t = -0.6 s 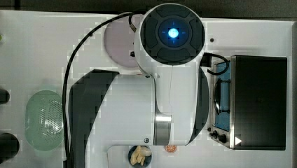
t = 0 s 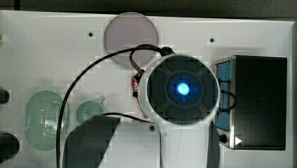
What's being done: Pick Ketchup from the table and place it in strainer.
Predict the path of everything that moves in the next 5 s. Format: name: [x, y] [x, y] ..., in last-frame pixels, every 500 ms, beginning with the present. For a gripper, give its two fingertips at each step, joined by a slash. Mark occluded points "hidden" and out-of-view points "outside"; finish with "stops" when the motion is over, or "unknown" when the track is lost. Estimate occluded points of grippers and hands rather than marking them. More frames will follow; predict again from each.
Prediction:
red ketchup bottle: [142, 94] [142, 94] [142, 94] [142, 94] [142, 94] [142, 91] [136, 82] [111, 81] [74, 94] [45, 104] hidden
gripper: [168, 110]/[146, 85] [160, 96]/[138, 84] [157, 100]/[136, 99] [155, 93]/[135, 95] [153, 98]/[135, 100] [150, 97]/[136, 99] [149, 91]/[133, 92] [114, 83]/[94, 84] [68, 110]/[49, 110] [48, 115]/[29, 114] [59, 118]/[36, 114]

